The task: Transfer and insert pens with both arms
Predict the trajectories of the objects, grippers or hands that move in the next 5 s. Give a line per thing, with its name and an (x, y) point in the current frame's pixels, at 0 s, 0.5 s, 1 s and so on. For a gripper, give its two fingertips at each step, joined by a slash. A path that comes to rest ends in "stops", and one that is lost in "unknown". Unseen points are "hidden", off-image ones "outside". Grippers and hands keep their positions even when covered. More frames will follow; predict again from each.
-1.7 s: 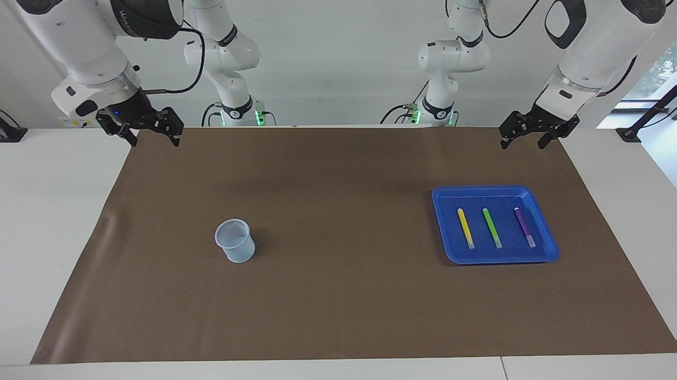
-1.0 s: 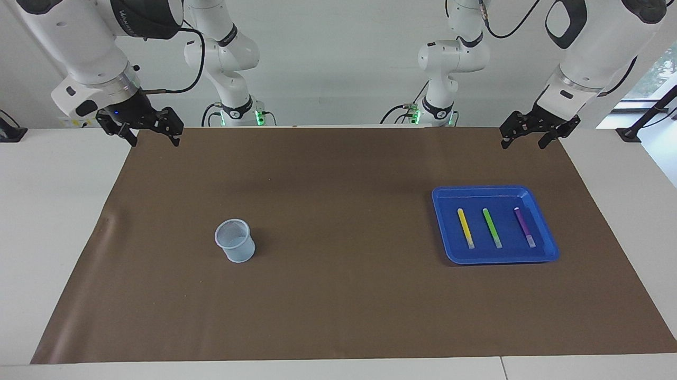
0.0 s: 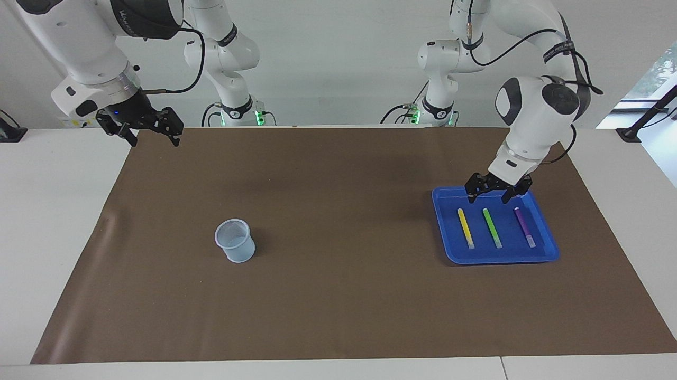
yellow pen: (465, 228) (465, 228) (465, 228) (469, 226) (471, 222) (457, 203) (405, 196) (360, 188) (324, 180) (318, 179) (314, 178)
robot's left gripper: (472, 201)/(503, 202) (462, 227)/(490, 227) (459, 235)/(483, 234) (467, 235)/(472, 235) (471, 229)/(476, 228) (459, 211)/(463, 209) (408, 204)/(410, 201) (352, 199)/(353, 196) (326, 188)/(327, 184) (318, 185)/(319, 181) (319, 186)/(320, 182)
robot's right gripper: (136, 142)/(175, 143) (136, 142)/(175, 143) (136, 142)/(175, 143) (136, 142)/(176, 143) (147, 149)/(187, 147) (190, 150)/(224, 141) (236, 154)/(256, 143) (281, 162)/(297, 154) (293, 167)/(307, 161) (296, 166)/(309, 161) (301, 167)/(308, 164)

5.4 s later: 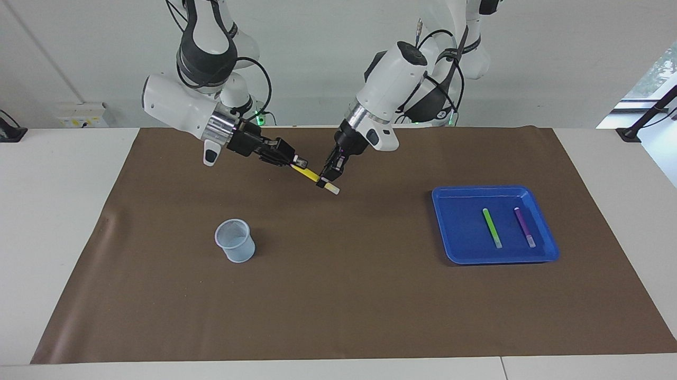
yellow pen: (315, 178) (314, 178) (283, 177) (238, 194) (224, 212) (229, 222) (233, 232) (236, 241) stops
green pen: (492, 228) (492, 228) (492, 228) (492, 228) (492, 228) (492, 228) (492, 228) (492, 228) (493, 228) (490, 223) (459, 210)
robot's left gripper: (319, 186)/(320, 182) (317, 188)/(319, 179) (322, 193)/(335, 178) (371, 214)/(392, 203) (428, 218)/(456, 216) (473, 218)/(502, 221) (479, 226)/(506, 228) (477, 227)/(502, 229) (489, 229)/(498, 230) (491, 227)/(496, 227) (457, 214)/(461, 211)
robot's right gripper: (303, 167)/(306, 166) (304, 167)/(306, 165) (274, 166)/(279, 164) (219, 183)/(226, 181) (214, 202)/(221, 200) (217, 212)/(227, 209) (207, 213)/(240, 201) (250, 202)/(278, 188) (292, 189)/(315, 180) (318, 189)/(339, 183) (324, 189)/(344, 184)

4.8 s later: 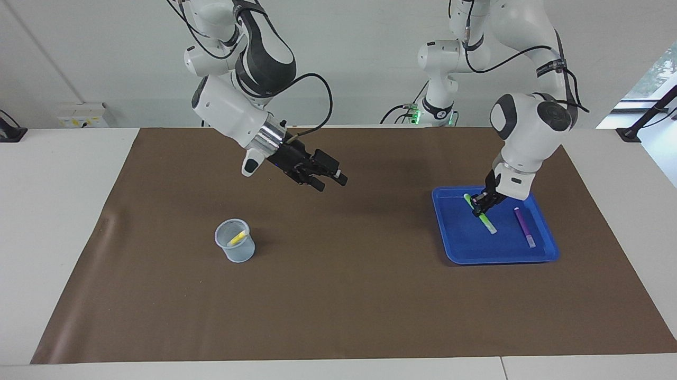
green pen: (480, 213) (426, 206) (379, 201) (363, 198) (358, 197) (358, 198) (358, 198) (346, 198) (285, 201) (237, 214) (229, 226)
robot's left gripper: (476, 215)/(480, 214) (420, 209)/(423, 206) (374, 204)/(376, 200) (357, 201)/(358, 198) (355, 201)/(356, 197) (355, 200)/(356, 197) (354, 201)/(355, 197) (353, 204)/(359, 193) (377, 214)/(392, 203) (433, 222)/(457, 216) (490, 220)/(519, 219)
robot's right gripper: (324, 188)/(344, 183) (330, 189)/(350, 185) (336, 188)/(355, 184) (340, 184)/(357, 181) (344, 186)/(353, 185) (341, 189)/(346, 189) (341, 188)/(345, 188) (339, 187)/(343, 186) (269, 187)/(275, 186) (222, 206)/(229, 203) (220, 214)/(226, 212)

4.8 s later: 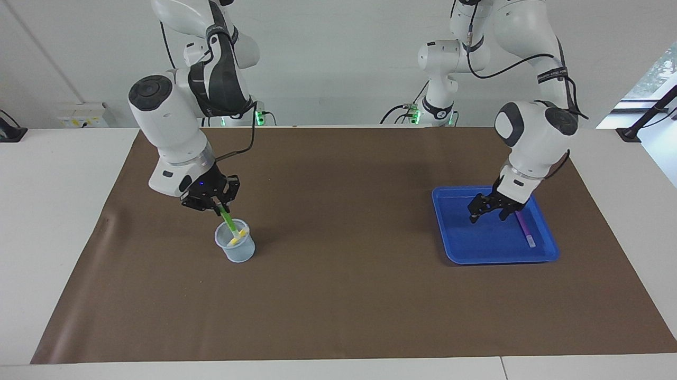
green pen: (230, 222) (227, 234) stops
purple pen: (525, 227) (525, 227) (525, 227) (521, 227) (508, 217) (470, 209) (416, 209) (377, 207) (359, 204) stops
robot's left gripper: (472, 222)/(499, 219) (507, 224)/(535, 223) (510, 232)/(538, 231) (513, 232)/(528, 232) (509, 225)/(514, 225) (474, 214)/(478, 212) (410, 215)/(412, 212) (377, 213)/(379, 209) (358, 209)/(359, 206) stops
robot's right gripper: (220, 212)/(226, 210) (218, 214)/(227, 210) (229, 211)/(259, 196) (273, 196)/(296, 186) (309, 190)/(331, 183) (323, 189)/(344, 183) (330, 191)/(349, 186) (333, 192)/(351, 187) (339, 191)/(354, 187) (339, 193)/(349, 190) (343, 192)/(347, 191)

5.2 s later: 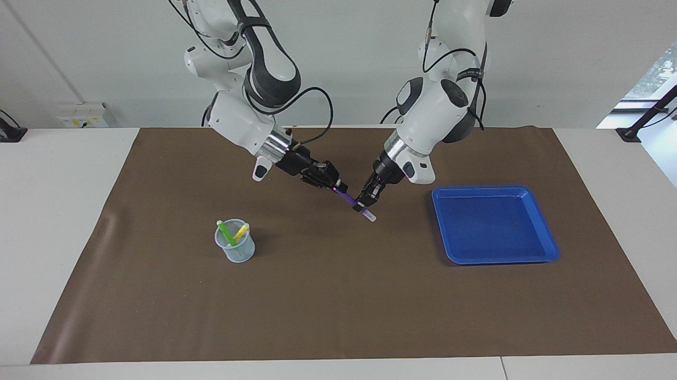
purple pen: (354, 204) (349, 204) (282, 201) (233, 204) (229, 217) (230, 227) stops
robot's left gripper: (356, 209)/(357, 206) (353, 212)/(360, 201) (380, 220)/(399, 208) (435, 225)/(460, 221) (482, 215)/(510, 214) (498, 182)/(529, 183) (512, 148)/(546, 150) (511, 139)/(546, 141) stops
robot's right gripper: (342, 191)/(346, 190) (338, 191)/(342, 190) (262, 186)/(268, 184) (220, 192)/(228, 190) (218, 204)/(225, 201) (213, 202)/(227, 197) (178, 181)/(216, 170) (142, 144)/(184, 136) (129, 141)/(171, 136) (123, 138)/(164, 135) (129, 138)/(170, 135)

